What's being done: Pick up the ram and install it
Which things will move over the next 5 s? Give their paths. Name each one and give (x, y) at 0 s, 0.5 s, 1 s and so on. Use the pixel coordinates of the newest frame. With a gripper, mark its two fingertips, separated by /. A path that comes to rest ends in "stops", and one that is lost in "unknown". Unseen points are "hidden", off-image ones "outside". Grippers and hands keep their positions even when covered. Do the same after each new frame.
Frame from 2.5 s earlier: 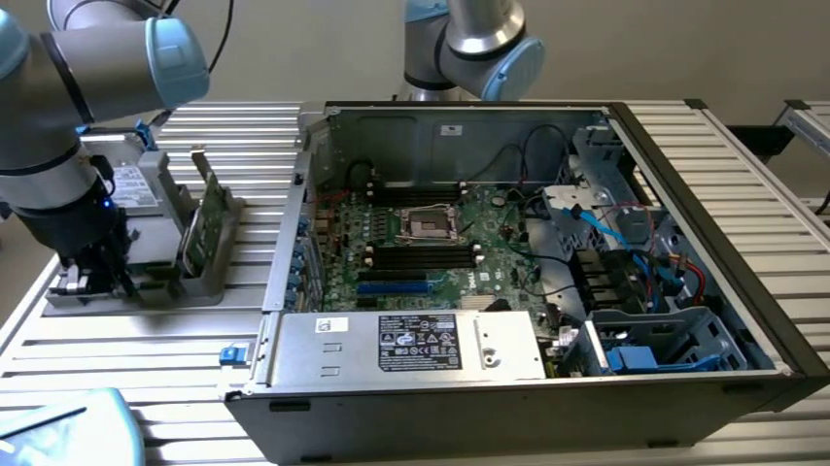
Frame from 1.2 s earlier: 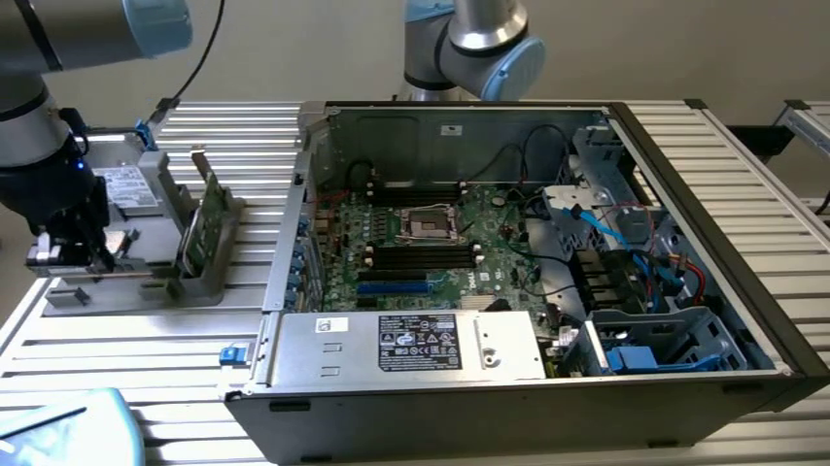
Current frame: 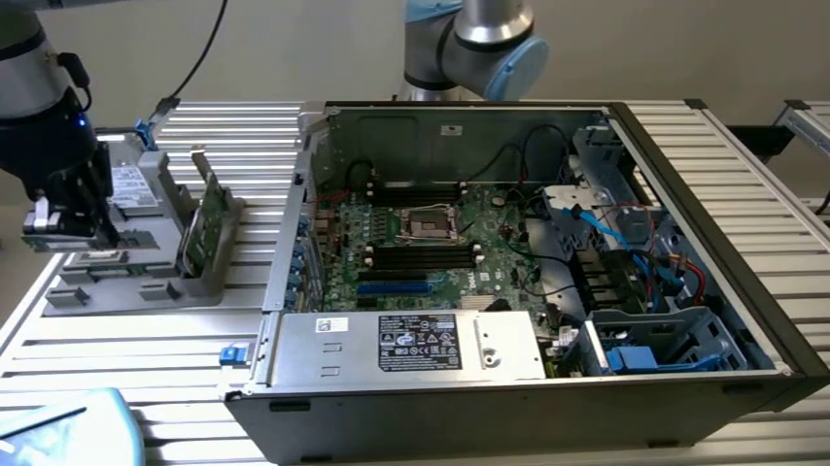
green RAM stick: (91, 241) (99, 229) (108, 217) (117, 206) (125, 194) (143, 186) (162, 177) (182, 168) (204, 159) (226, 151) (248, 143)
gripper: (106, 240)/(105, 243) (111, 228)/(110, 231) (117, 215)/(116, 218) (128, 202)/(127, 204) (143, 191)/(142, 194) (163, 184)/(162, 187) (183, 175)/(183, 178) (204, 166)/(203, 169) (226, 157)/(225, 160) (248, 149)/(248, 152) (271, 141)/(270, 144)

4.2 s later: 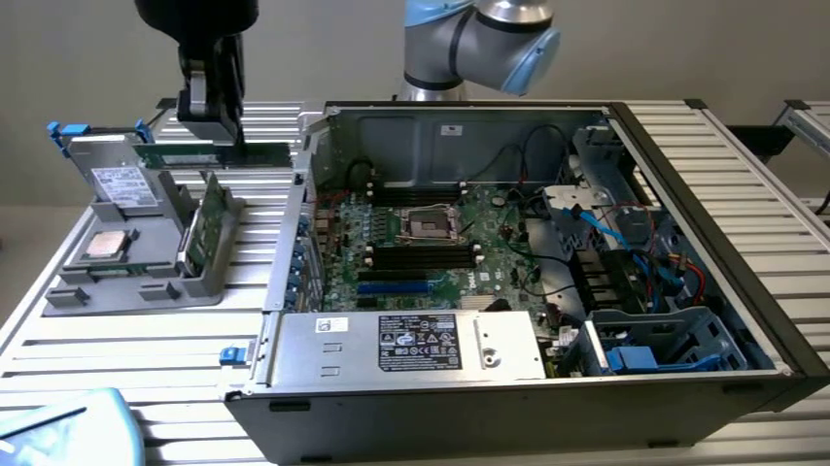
green RAM stick: (213, 155) (234, 148) (256, 140) (281, 139) (307, 140) (333, 143) (360, 148) (385, 153) (410, 157) (427, 161) (440, 163)
gripper: (235, 154)/(234, 156) (257, 146)/(257, 149) (280, 139)/(279, 141) (303, 137)/(303, 140) (328, 137)/(329, 140) (353, 141)/(354, 143) (379, 146)/(379, 149) (403, 152)/(404, 155) (427, 156)/(427, 159) (448, 160)/(449, 163) (456, 160)/(457, 163)

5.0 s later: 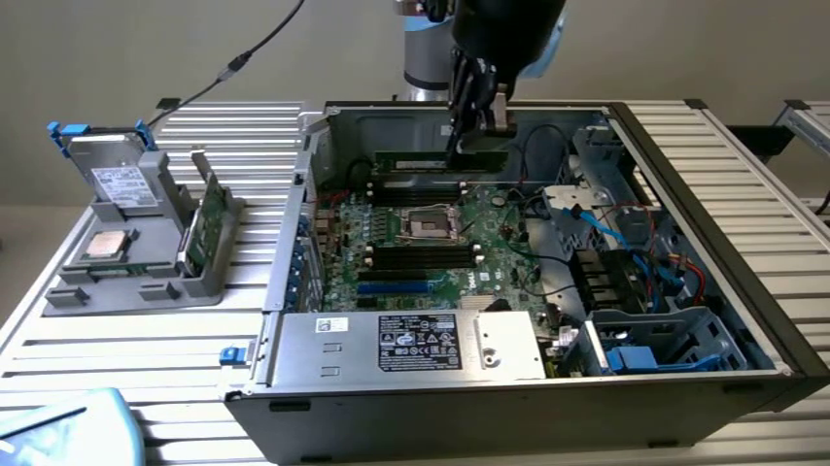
green RAM stick: (440, 163) (439, 165) (438, 166) (438, 170) (437, 174) (436, 176) (436, 176) (436, 176) (435, 177) (434, 180) (432, 186)
gripper: (456, 160)/(457, 163) (454, 162)/(455, 164) (453, 165)/(454, 168) (453, 170)/(453, 172) (451, 174)/(452, 176) (451, 175)/(452, 177) (451, 175)/(452, 177) (451, 175)/(452, 177) (450, 175)/(450, 177) (449, 177)/(449, 180) (448, 184)/(448, 186)

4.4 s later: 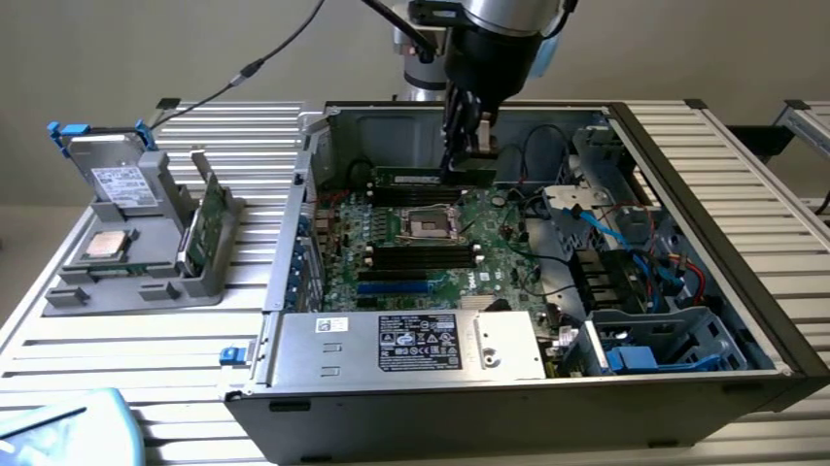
green RAM stick: (434, 179) (433, 185) (431, 191) (429, 197) (428, 203) (428, 208) (427, 213) (427, 219) (427, 224) (427, 229) (427, 234)
gripper: (449, 177)/(449, 179) (448, 183)/(448, 185) (447, 189)/(447, 191) (443, 195)/(444, 197) (441, 201)/(442, 203) (441, 206)/(441, 209) (440, 212)/(441, 214) (440, 217)/(441, 220) (440, 223)/(440, 225) (439, 229)/(440, 232) (439, 235)/(440, 237)

